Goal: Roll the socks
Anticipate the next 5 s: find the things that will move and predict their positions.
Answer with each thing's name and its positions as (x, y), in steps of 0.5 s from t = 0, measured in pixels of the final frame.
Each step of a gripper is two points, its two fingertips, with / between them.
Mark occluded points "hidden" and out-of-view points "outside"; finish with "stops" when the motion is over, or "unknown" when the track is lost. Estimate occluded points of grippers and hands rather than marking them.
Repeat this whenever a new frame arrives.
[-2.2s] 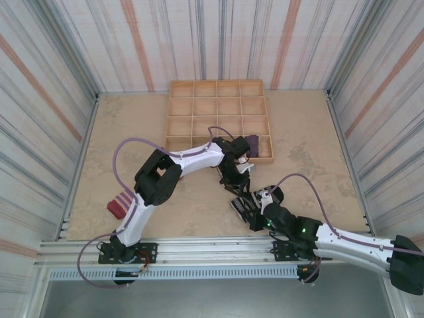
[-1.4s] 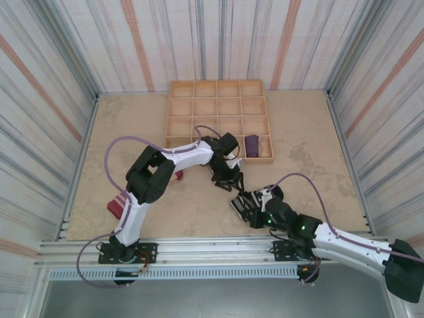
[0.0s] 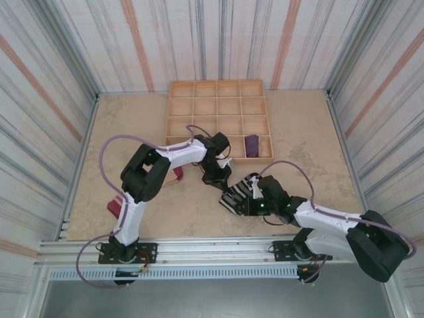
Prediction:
black and white striped sock: (241, 193) (232, 187) (228, 185) (227, 184) (228, 184) (229, 184) (232, 184) stops
robot's left gripper: (226, 190)/(226, 190) (217, 188)/(217, 188) (203, 181)/(217, 179) (200, 204)/(215, 197) (211, 194)/(218, 188) (213, 190)/(215, 188) (214, 190)/(215, 189) (214, 192)/(216, 191) (214, 193)/(216, 192) (205, 194)/(219, 184) (207, 190)/(220, 183)
robot's right gripper: (236, 207)/(237, 207) (229, 201)/(230, 201) (225, 198)/(226, 198) (225, 197)/(226, 197) (224, 197)/(225, 197) (223, 195)/(224, 196) (223, 191)/(234, 190) (220, 206)/(230, 196) (222, 202)/(227, 197) (227, 197)/(228, 197) (221, 196)/(222, 196)

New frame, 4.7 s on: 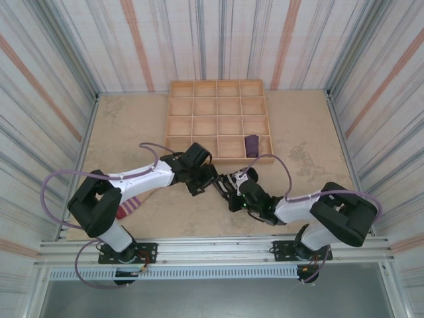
black and white striped sock: (235, 183) (233, 184) (233, 183) (231, 183) (228, 185) stops
robot's left gripper: (205, 190)/(220, 180) (207, 188)/(219, 182) (204, 188)/(214, 184) (204, 189)/(214, 185) (213, 184)/(214, 183) (206, 188)/(207, 187) (206, 190)/(208, 189) (207, 190)/(209, 189) (202, 191)/(217, 182) (205, 186)/(217, 179) (199, 190)/(211, 185)
robot's right gripper: (225, 195)/(226, 195) (220, 197)/(221, 197) (218, 196)/(219, 196) (219, 195)/(220, 196) (221, 193)/(223, 195) (222, 196)/(234, 193) (214, 204)/(225, 194) (218, 198)/(218, 198) stops

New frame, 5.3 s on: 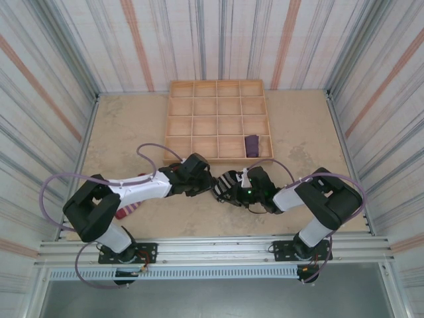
black and white striped sock: (227, 185) (227, 185) (227, 186) (228, 186) (228, 187) (229, 187) (229, 188) (229, 189) (232, 190) stops
robot's left gripper: (203, 188)/(215, 183) (210, 187)/(219, 183) (213, 186)/(217, 184) (212, 189)/(216, 187) (212, 190)/(216, 188) (211, 191)/(217, 188) (203, 191)/(219, 184) (208, 192)/(220, 187) (215, 191)/(225, 188) (224, 191)/(227, 190) (222, 192)/(225, 191)
robot's right gripper: (221, 197)/(222, 198) (223, 196)/(224, 197) (225, 194)/(232, 197) (223, 202)/(238, 193) (217, 202)/(230, 190) (221, 198)/(222, 197) (224, 198)/(226, 198) (223, 200)/(225, 200) (223, 200)/(224, 200) (225, 198)/(234, 201) (231, 206)/(246, 200)

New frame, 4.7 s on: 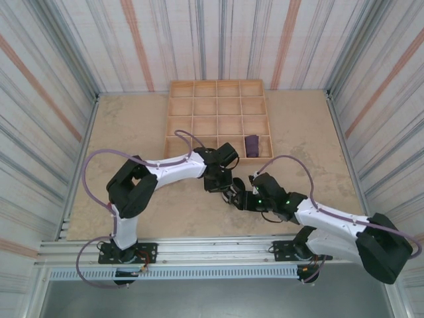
robot's left gripper: (223, 190)/(226, 190) (222, 192)/(225, 191) (221, 193)/(224, 192) (217, 194)/(227, 192) (207, 195)/(225, 189) (212, 194)/(225, 189) (218, 193)/(228, 189) (223, 190)/(226, 189) stops
robot's right gripper: (232, 200)/(245, 202) (226, 207)/(240, 197) (223, 202)/(235, 193) (230, 199)/(232, 199) (229, 198)/(231, 198) (229, 201)/(230, 201) (228, 200)/(230, 201) (228, 198)/(235, 202) (235, 192)/(253, 197) (230, 191)/(244, 191) (232, 192)/(235, 192)

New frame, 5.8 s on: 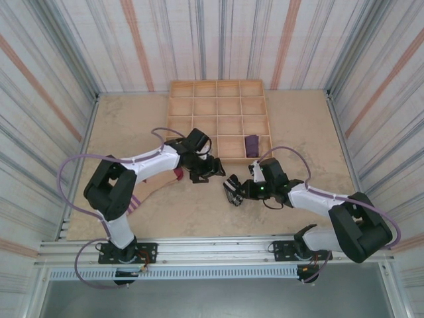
black and white striped sock: (233, 190) (230, 170) (227, 149) (227, 145) stops
tan sock with red toe and purple stripes: (144, 189) (144, 189) (144, 189) (144, 189) (144, 189) (144, 189) (145, 190) (147, 190) (175, 199) stops
robot's left gripper: (209, 181)/(225, 175) (186, 164)/(201, 156) (155, 176)/(171, 168) (152, 186)/(168, 178) (150, 188)/(166, 181) (149, 184)/(163, 178) (150, 182)/(163, 178) (158, 187)/(170, 184) (185, 196)/(198, 192) (179, 184)/(197, 178) (157, 189)/(175, 182)
robot's right gripper: (237, 191)/(239, 192) (237, 162)/(239, 163) (229, 146)/(230, 148) (227, 148)/(229, 149) (227, 149)/(229, 151) (222, 147)/(233, 152) (223, 144)/(240, 149) (221, 165)/(239, 167) (212, 175)/(229, 178) (215, 194)/(230, 196) (210, 191)/(220, 193)

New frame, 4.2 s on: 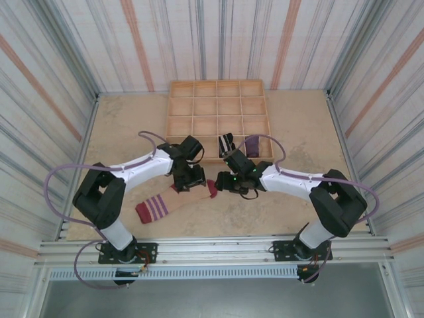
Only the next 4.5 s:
tan sock with red toe and purple stripes: (175, 199) (175, 199) (175, 199) (203, 191) (218, 191) (219, 192) (223, 193) (231, 195) (237, 194) (240, 193)
robot's left gripper: (190, 190)/(205, 185) (166, 184)/(185, 177) (157, 189)/(175, 183) (163, 192)/(179, 186) (166, 200)/(181, 195) (179, 199)/(188, 196) (189, 207)/(190, 207) (200, 213)/(201, 213) (208, 209)/(209, 208) (210, 208)/(211, 208)
robot's right gripper: (216, 186)/(231, 188) (211, 191)/(225, 193) (211, 191)/(216, 192) (238, 184)/(239, 184) (251, 185)/(258, 186) (245, 183)/(260, 185) (233, 196)/(249, 192) (214, 223)/(226, 210) (208, 224)/(216, 213) (214, 213)/(214, 212)

